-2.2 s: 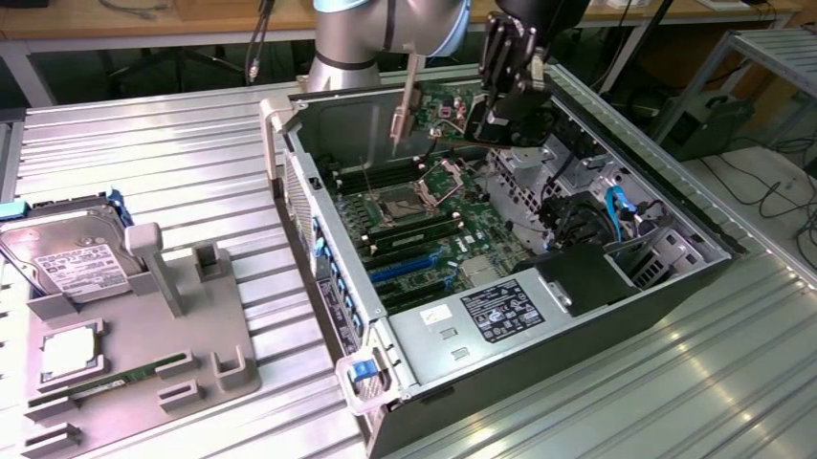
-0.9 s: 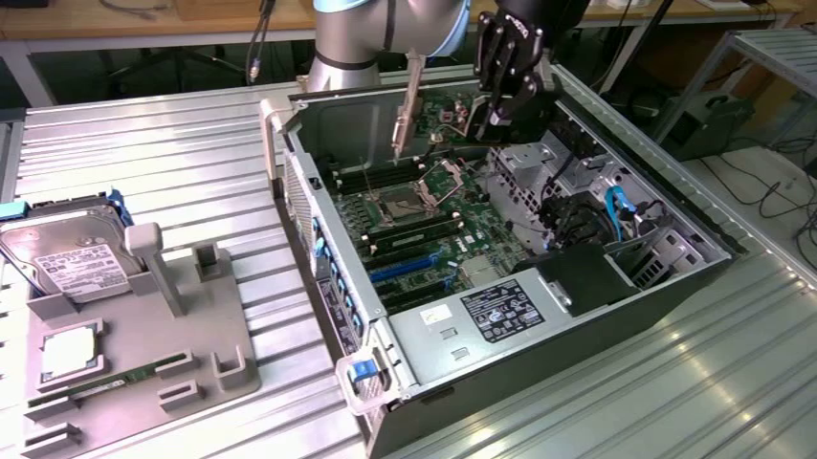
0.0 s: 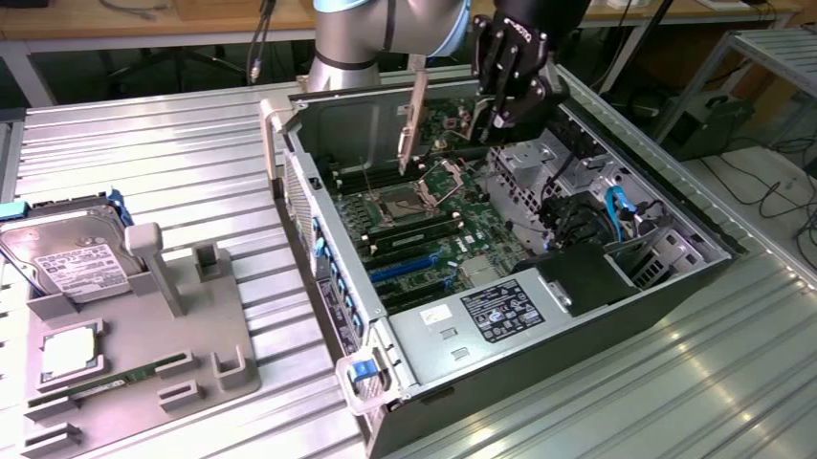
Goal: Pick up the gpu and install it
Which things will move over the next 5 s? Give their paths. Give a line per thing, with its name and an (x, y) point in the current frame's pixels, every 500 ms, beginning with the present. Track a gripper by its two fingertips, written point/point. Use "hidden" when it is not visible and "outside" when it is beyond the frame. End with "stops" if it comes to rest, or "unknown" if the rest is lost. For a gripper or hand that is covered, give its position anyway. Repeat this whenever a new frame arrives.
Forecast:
green graphics card: (477, 120) (477, 123) (477, 125) (476, 126) (476, 127) (475, 128) (473, 131) (471, 134) (468, 138) (463, 142) (460, 147)
gripper: (482, 127)/(490, 138) (481, 128)/(490, 139) (481, 131)/(490, 142) (481, 132)/(489, 143) (481, 132)/(489, 143) (481, 132)/(489, 144) (478, 137)/(487, 148) (476, 139)/(484, 150) (475, 141)/(483, 152) (468, 144)/(476, 155) (464, 149)/(472, 160)

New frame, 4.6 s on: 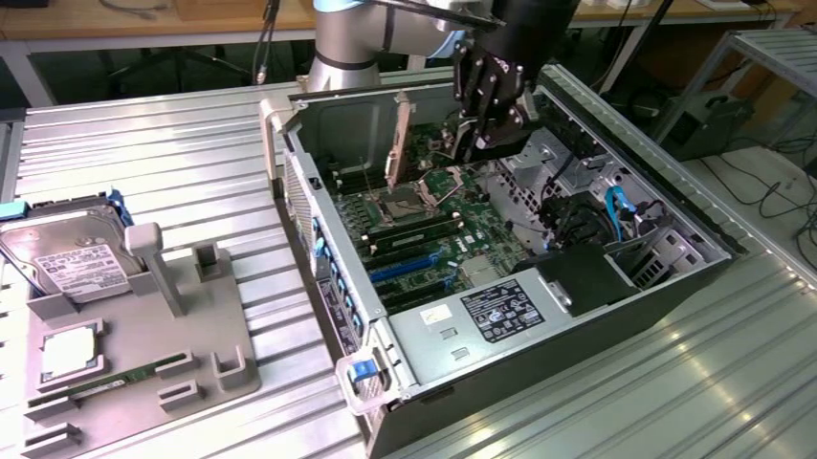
green graphics card: (462, 143) (459, 148) (455, 154) (451, 160) (447, 164) (444, 168) (440, 174) (437, 179) (434, 184) (431, 189) (429, 194)
gripper: (466, 146)/(473, 157) (464, 149)/(471, 161) (460, 156)/(467, 168) (454, 163)/(461, 175) (453, 165)/(460, 176) (449, 169)/(456, 180) (448, 174)/(456, 186) (442, 180)/(449, 191) (443, 186)/(450, 197) (440, 190)/(447, 201) (436, 196)/(443, 208)

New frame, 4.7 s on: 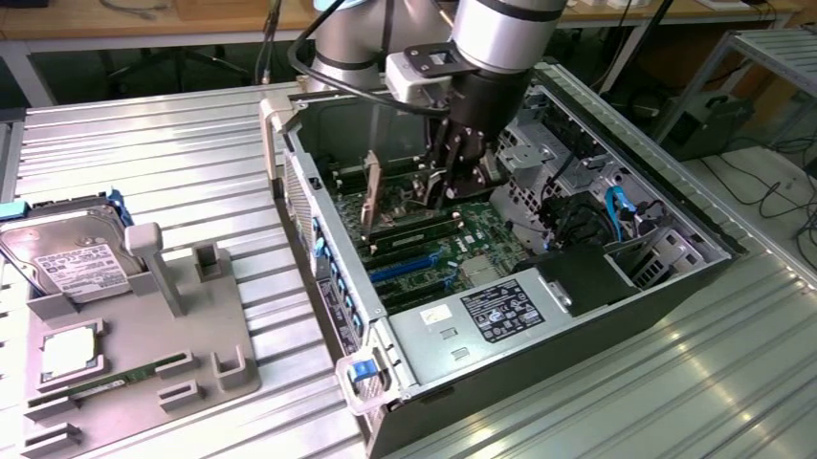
green graphics card: (430, 191) (428, 196) (426, 201) (424, 206) (423, 209) (422, 212) (421, 215) (420, 219) (418, 223) (416, 228) (414, 232)
gripper: (438, 193)/(445, 204) (435, 197)/(442, 209) (432, 201)/(439, 213) (430, 207)/(436, 218) (426, 212)/(433, 224) (426, 217)/(432, 229) (426, 220)/(433, 231) (425, 223)/(432, 235) (424, 228)/(430, 240) (421, 233)/(427, 244) (422, 238)/(428, 250)

